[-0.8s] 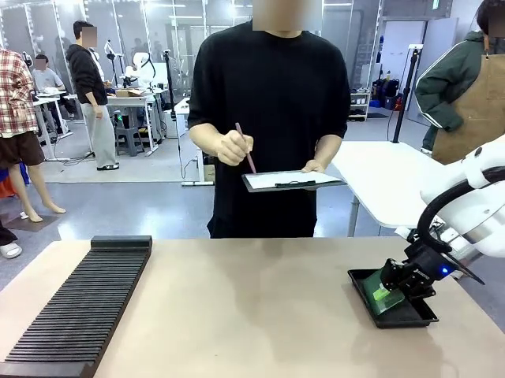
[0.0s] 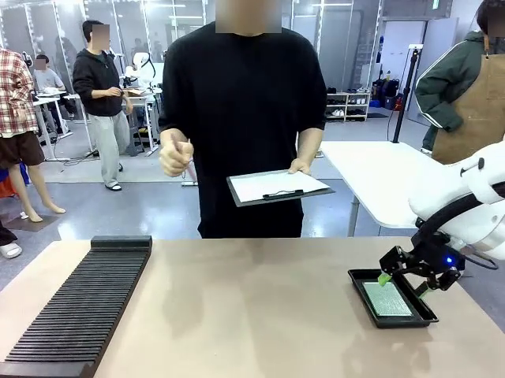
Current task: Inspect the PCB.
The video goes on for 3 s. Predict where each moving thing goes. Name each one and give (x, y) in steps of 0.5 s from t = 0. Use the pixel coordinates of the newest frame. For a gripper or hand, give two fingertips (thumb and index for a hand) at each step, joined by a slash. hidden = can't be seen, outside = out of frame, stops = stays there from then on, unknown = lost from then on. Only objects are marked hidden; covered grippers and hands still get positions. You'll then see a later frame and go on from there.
hand on the left: (188, 151)/(186, 163) (176, 162)/(175, 170) (193, 156)/(192, 164) (215, 138)/(213, 145) (226, 128)/(224, 135) (248, 140)/(243, 148) (258, 144)/(252, 150)
hand on the right: (290, 172)/(290, 182) (288, 170)/(287, 181) (293, 170)/(290, 181) (294, 165)/(291, 178) (287, 161)/(281, 172) (282, 156)/(272, 165) (285, 153)/(270, 164)
robot's right gripper: (415, 295)/(381, 283) (416, 296)/(381, 283) (416, 296)/(381, 283) (416, 294)/(381, 282) (433, 253)/(401, 230) (479, 236)/(472, 195) (488, 233)/(488, 191)

